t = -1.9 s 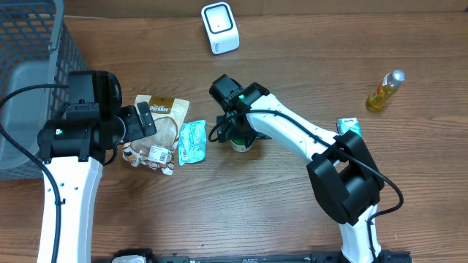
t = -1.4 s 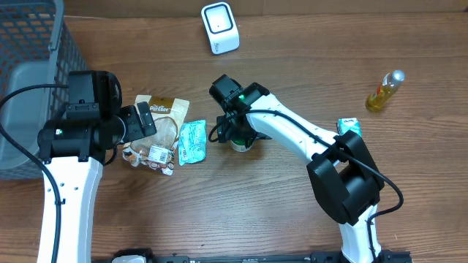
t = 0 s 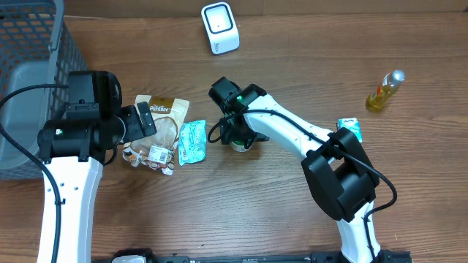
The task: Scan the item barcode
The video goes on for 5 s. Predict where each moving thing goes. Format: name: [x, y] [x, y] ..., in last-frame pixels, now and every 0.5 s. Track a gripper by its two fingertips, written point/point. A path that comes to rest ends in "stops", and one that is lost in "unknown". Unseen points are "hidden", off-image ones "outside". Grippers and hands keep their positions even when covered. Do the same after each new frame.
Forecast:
white jar with green lid: [242, 140] [242, 140] [242, 140] [246, 137] [251, 134] [251, 132] [250, 131] [248, 131] [248, 131] [249, 127] [268, 120]
robot's right gripper: [231, 138]/[257, 137] [233, 139]/[255, 138] [233, 140]/[254, 140] [248, 132]/[266, 141] [240, 129]/[257, 145] [235, 125]/[249, 145] [234, 125]/[249, 144] [234, 125]/[249, 144] [234, 125]/[249, 144] [236, 122]/[251, 138] [257, 114]/[274, 122]

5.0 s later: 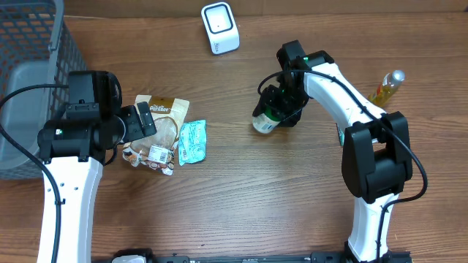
white jar with green lid: [268, 120] [269, 78] [257, 24] [237, 11] [235, 3] [231, 2] [223, 5] [222, 7] [221, 7] [220, 5] hidden
robot's right gripper: [257, 114]/[274, 122] [258, 74]/[278, 79] [245, 15]/[265, 16] [227, 9]/[247, 6] [224, 3]/outside [221, 7]/[241, 1] outside [215, 13]/[233, 8] [214, 13]/[232, 8] [213, 9]/[231, 4] outside

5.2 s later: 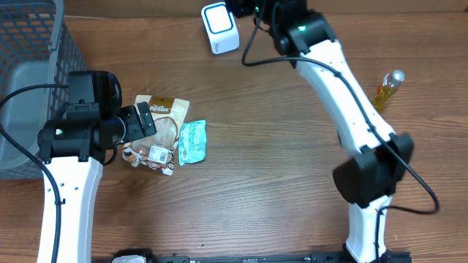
white jar with green lid: hidden [269, 79] [296, 121] [315, 126] [314, 126] [314, 126] [315, 151] [318, 223] [319, 237] stops
robot's right gripper: outside [260, 80]/[282, 76] [285, 119]/[305, 117] [304, 124]/[324, 125] [301, 122]/[328, 123] [297, 119]/[330, 119] [301, 114]/[323, 115] [293, 97]/[322, 100] [292, 99]/[324, 103] [295, 101]/[322, 104] [309, 105]/[309, 105]

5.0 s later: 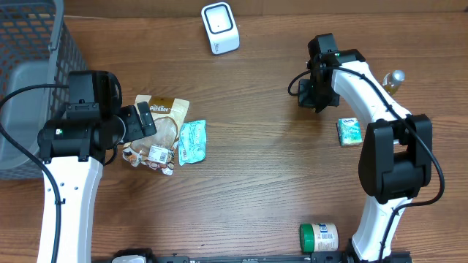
white jar with green lid: [319, 237] [319, 237] [319, 237] [319, 237] [319, 237] [319, 237] [326, 236] [340, 234] [345, 230] [344, 226] [349, 226]
robot's right gripper: [309, 104]/[309, 104] [308, 106]/[309, 106] [310, 110]/[337, 114] [327, 140]/[367, 155] [298, 160]/[332, 172] [272, 210]/[276, 210] [303, 253]/[304, 253] [315, 236]/[325, 237] [321, 205]/[338, 213] [316, 170]/[349, 184] [324, 192]/[360, 211]

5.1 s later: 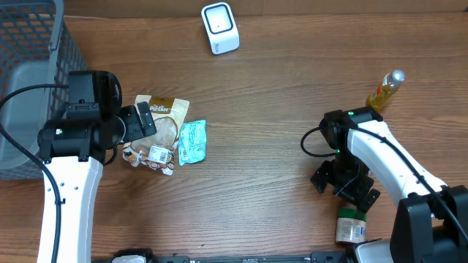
white jar with green lid: [351, 226] [343, 225] [334, 224] [324, 221] stops
robot's right gripper: [325, 195]/[359, 215] [327, 202]/[357, 227] [318, 205]/[349, 228] [303, 198]/[334, 220] [310, 184]/[344, 201] [302, 183]/[338, 191] [314, 184]/[351, 182] [321, 170]/[363, 167] [339, 175]/[340, 176] [404, 153]/[406, 159] outside/[466, 197]

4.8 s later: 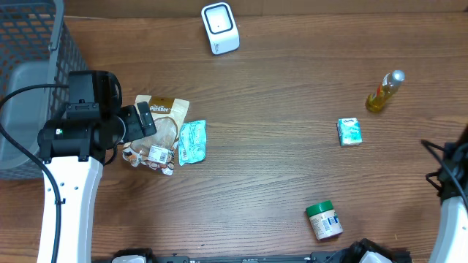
white jar with green lid: [325, 220] [325, 220] [325, 220] [325, 220] [325, 220] [324, 220] [323, 221] [322, 222] [322, 223] [326, 206] [331, 168]
robot's left gripper: [109, 131]/[149, 118] [116, 127]/[155, 115] [147, 95]/[174, 85] [258, 142]/[279, 138] [303, 178]/[327, 173] [318, 208]/[345, 198] [313, 232]/[342, 219] [307, 236]/[337, 220] [309, 226]/[332, 214] [313, 213]/[334, 203] [317, 160]/[337, 153]

